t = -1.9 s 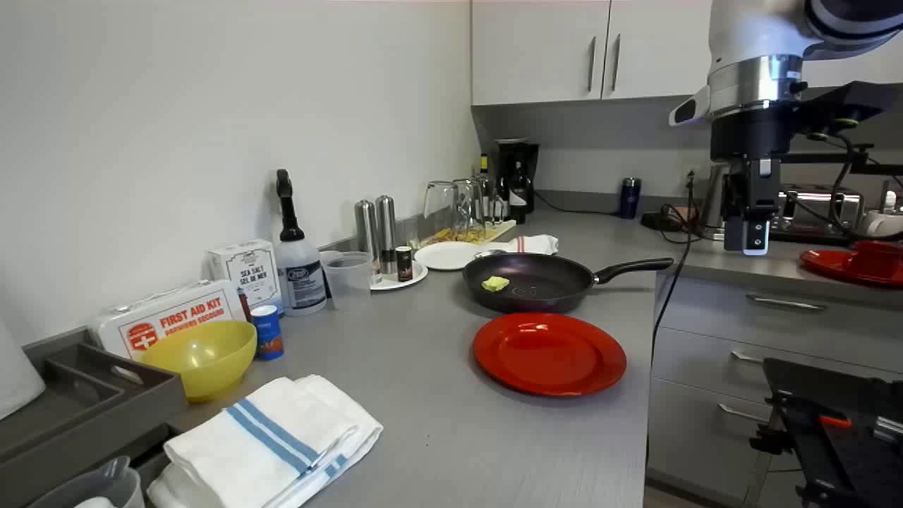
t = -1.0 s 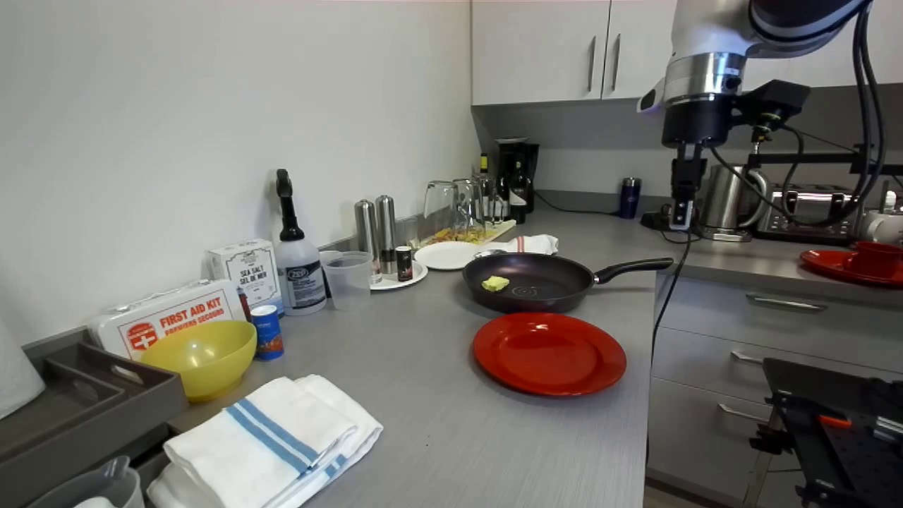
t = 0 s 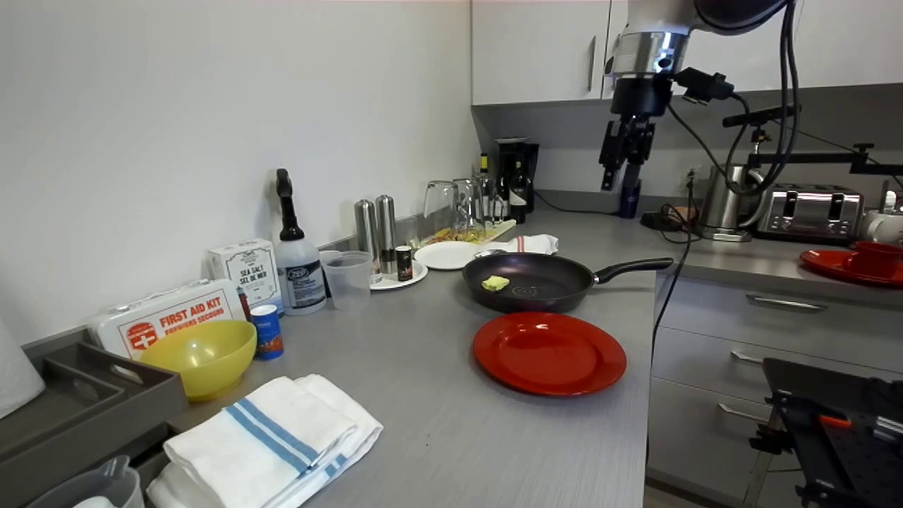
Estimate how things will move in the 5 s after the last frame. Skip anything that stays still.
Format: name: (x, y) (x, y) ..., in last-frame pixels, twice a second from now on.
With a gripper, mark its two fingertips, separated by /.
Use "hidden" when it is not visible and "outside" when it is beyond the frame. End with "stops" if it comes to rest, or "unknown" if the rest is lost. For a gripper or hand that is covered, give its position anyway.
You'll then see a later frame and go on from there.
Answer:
gripper: (627, 187)/(606, 195) (627, 200)/(603, 212) (627, 200)/(603, 213) (627, 200)/(603, 213) (627, 200)/(603, 213) (626, 201)/(602, 214) (592, 219)/(566, 230) (558, 230)/(528, 238) (528, 224)/(498, 231) (520, 223)/(493, 233) (526, 223)/(502, 234)

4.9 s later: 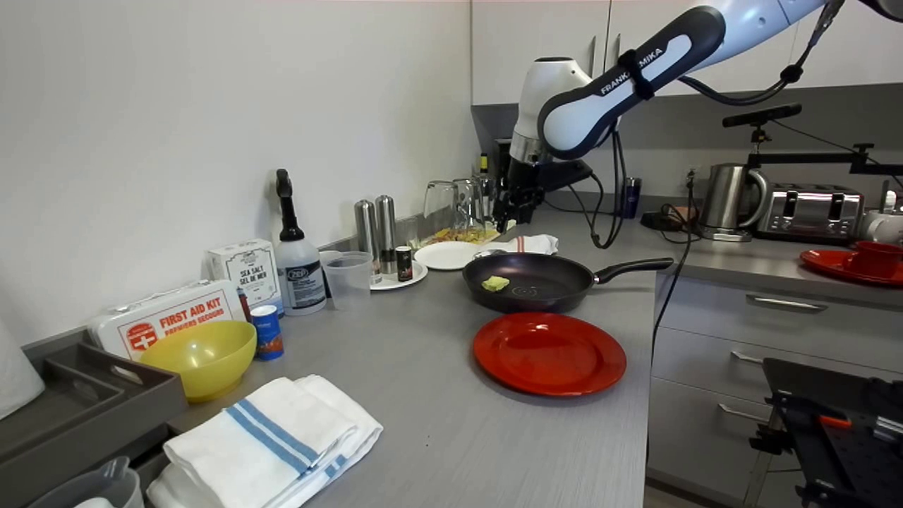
gripper: (526, 222)/(502, 233) (528, 238)/(504, 250) (528, 254)/(505, 267) (525, 254)/(502, 267) (524, 255)/(500, 267) (526, 257)/(503, 270) (516, 262)/(493, 274) (513, 270)/(490, 282) (505, 270)/(481, 282) stops

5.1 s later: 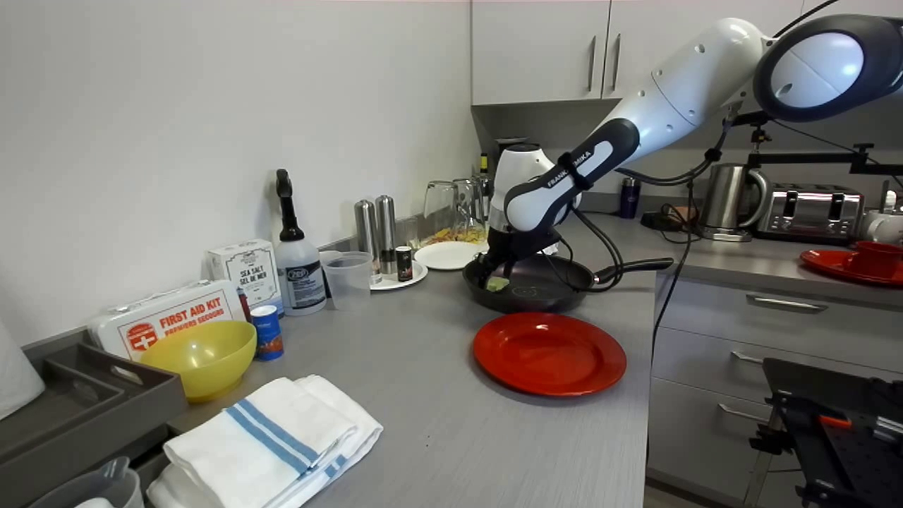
yellow-green sponge: (497, 284) (498, 284) (498, 283) (499, 282) (506, 281) (518, 277) (526, 274) (520, 277) (507, 282) (495, 288) (501, 286)
gripper: (506, 276)/(483, 289) (507, 279)/(487, 291) (504, 281)/(489, 290) (505, 281)/(490, 290) (511, 281)/(496, 289) (525, 276)/(508, 283) (537, 273)/(519, 279) (532, 275)/(514, 281) (508, 285)/(490, 293) (500, 288)/(485, 297) (508, 286)/(491, 295)

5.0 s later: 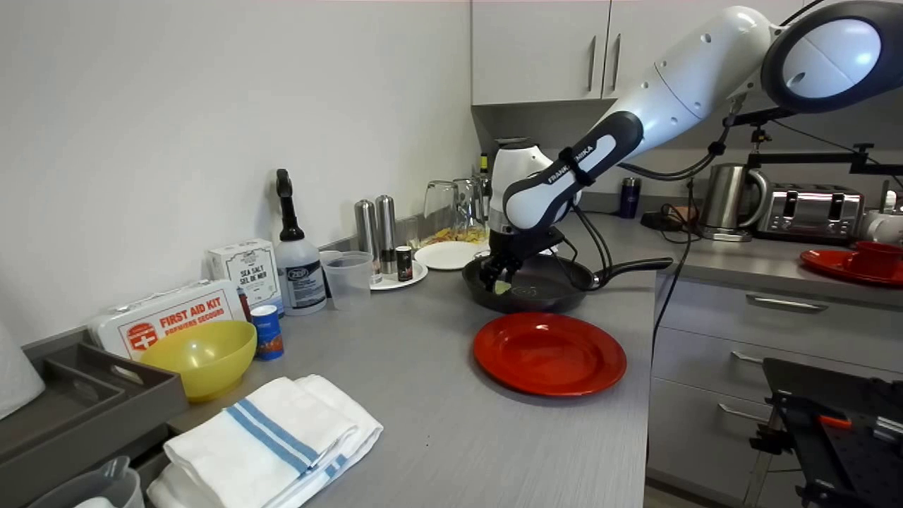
yellow-green sponge: (501, 286) (531, 288) (550, 288) (552, 284) (542, 278) (518, 281) (516, 287) (531, 289) (542, 285) (543, 281) (517, 282)
gripper: (508, 286)/(491, 295) (538, 288)/(521, 295) (562, 288)/(544, 295) (565, 285)/(546, 290) (551, 280)/(531, 284) (523, 283)/(503, 287) (521, 288)/(501, 292) (547, 291)/(528, 298) (564, 287)/(544, 293) (555, 281)/(534, 285) (528, 283)/(507, 286)

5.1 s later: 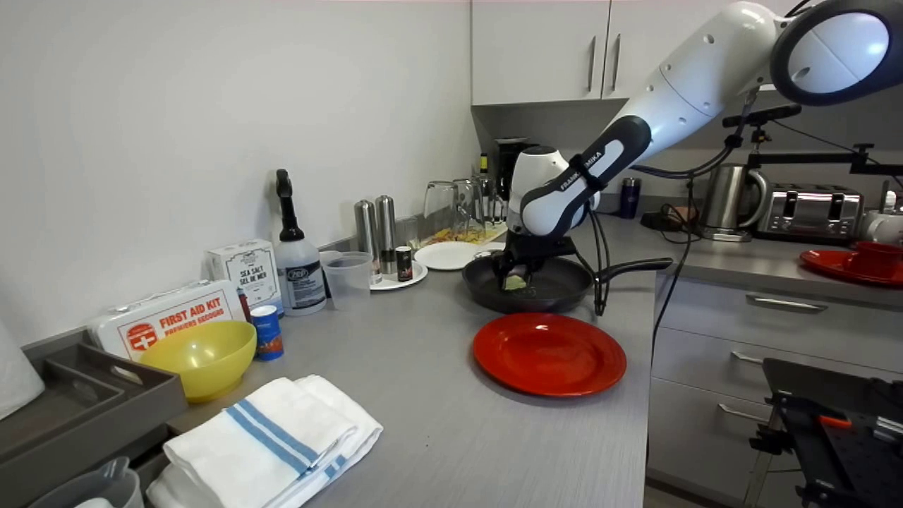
yellow-green sponge: (514, 282) (507, 289) (531, 286) (537, 278) (522, 278) (500, 285) (512, 285) (531, 281) (552, 277) (534, 278) (512, 283)
black frying pan: (536, 281) (536, 281) (539, 281) (542, 279) (541, 280) (535, 281) (541, 281) (558, 278) (577, 276) (576, 276) (558, 279)
gripper: (524, 284)/(503, 287) (516, 292)/(495, 295) (540, 288)/(520, 294) (548, 278)/(528, 283) (532, 279)/(511, 283) (509, 287)/(488, 291) (519, 287)/(498, 292) (552, 280)/(532, 286) (565, 276)/(545, 282) (545, 279)/(525, 283) (521, 287)/(500, 291)

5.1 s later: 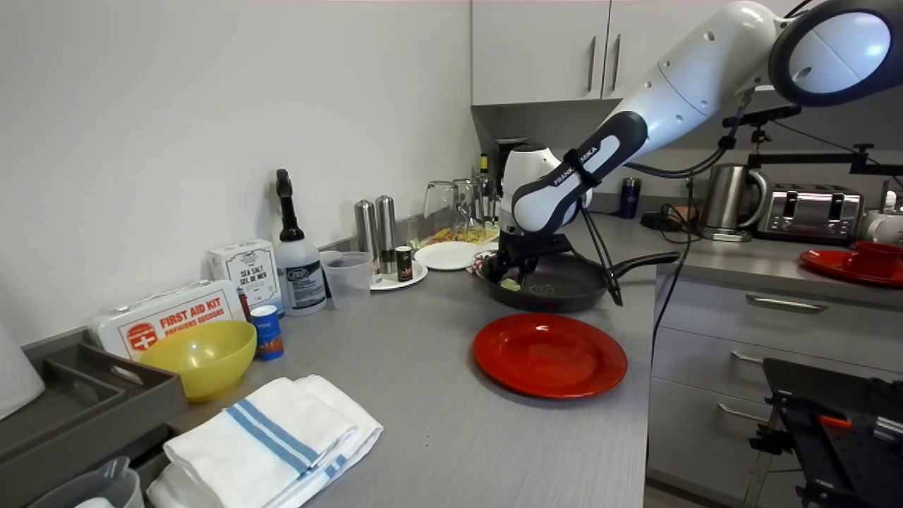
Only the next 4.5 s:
yellow-green sponge: (509, 284) (501, 280) (505, 274) (526, 267) (541, 265) (557, 267) (560, 273) (547, 282) (531, 284) (515, 286)
gripper: (519, 287)/(498, 292) (510, 284)/(489, 287) (516, 276)/(495, 278) (540, 267)/(520, 269) (551, 266)/(530, 267) (570, 267)/(549, 271) (586, 271)/(564, 276) (562, 284)/(540, 287) (532, 301)/(510, 305) (525, 294)/(503, 297)

